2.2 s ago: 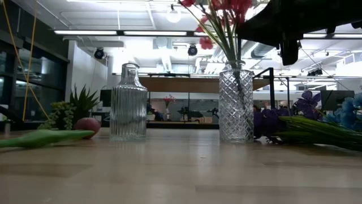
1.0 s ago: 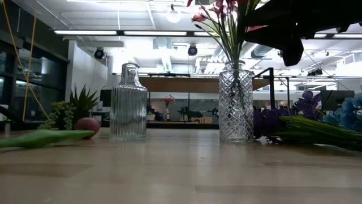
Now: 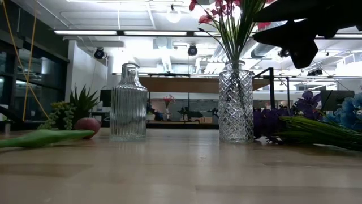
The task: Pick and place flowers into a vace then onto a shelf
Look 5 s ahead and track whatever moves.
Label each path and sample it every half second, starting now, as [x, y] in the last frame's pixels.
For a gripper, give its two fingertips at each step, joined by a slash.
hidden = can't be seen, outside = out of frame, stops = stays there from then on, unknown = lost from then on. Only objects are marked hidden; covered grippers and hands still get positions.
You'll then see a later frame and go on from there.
pink tulip with green stem: [50, 136] [50, 136] [50, 136] [50, 136] [50, 136] [50, 136] [50, 136] [48, 135] [51, 133] [62, 120] [103, 45]
robot's right gripper: [254, 19]/[252, 37] [279, 1]/[271, 23] outside/[290, 6] outside outside outside outside outside outside outside outside

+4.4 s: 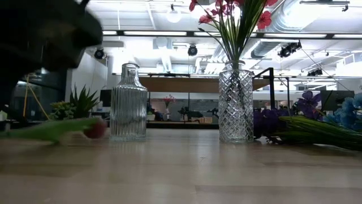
pink tulip with green stem: [57, 130] [97, 55] [127, 1] hidden hidden hidden hidden hidden hidden hidden hidden
robot's left gripper: outside [10, 12]/[16, 10] outside outside outside outside outside outside outside outside outside

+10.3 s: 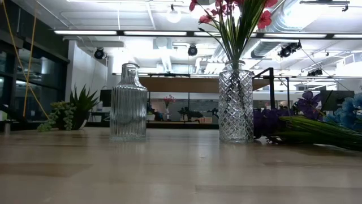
pink tulip with green stem: hidden hidden hidden hidden hidden [301, 1] [299, 5] [294, 6] [279, 6] [262, 8] [254, 10]
robot's right gripper: outside outside outside outside outside outside outside [293, 2]/[293, 2] [276, 4]/[276, 4] [257, 13]/[257, 13] [249, 22]/[249, 22]

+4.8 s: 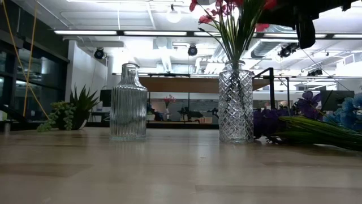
red flower bouquet with grassy leaves: [233, 35] [233, 35] [233, 35] [233, 35] [234, 35] [232, 35] [232, 34] [233, 34] [234, 33] [238, 32] [243, 32]
pink tulip with green stem: [255, 10] [253, 10] [250, 10] [249, 10] [250, 11] [247, 12] [243, 14] [243, 15] [243, 16] [246, 18] [249, 22]
diamond-patterned glass vase: [236, 103] [236, 103] [236, 103] [236, 103] [236, 103] [235, 103] [235, 103] [236, 103] [236, 103] [240, 102] [244, 101]
robot's right gripper: [252, 20]/[252, 20] [247, 12]/[247, 12] [249, 20]/[249, 20] [245, 18]/[245, 18] [247, 24]/[247, 24] [244, 25]/[244, 25] [240, 33]/[240, 33] [238, 27]/[238, 27] [242, 31]/[242, 31] [243, 38]/[243, 38] [244, 43]/[244, 43]

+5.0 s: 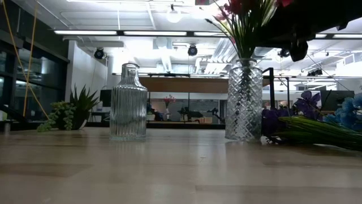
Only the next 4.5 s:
red flower bouquet with grassy leaves: [243, 32] [245, 31] [247, 31] [248, 31] [248, 31] [249, 31] [250, 32] stops
pink tulip with green stem: [249, 22] [250, 22] [252, 23] [253, 24] [252, 26] [254, 28] [256, 29] stops
diamond-patterned glass vase: [244, 101] [248, 101] [251, 101] [254, 101] [254, 101] [256, 101] stops
robot's right gripper: [244, 43]/[244, 43] [246, 42]/[246, 42] [248, 37]/[248, 37] [249, 42]/[249, 42] [248, 44]/[248, 44] [249, 50]/[249, 50] [250, 51]/[250, 51] [251, 48]/[251, 54] [251, 48]/[251, 53] [254, 37]/[254, 42]

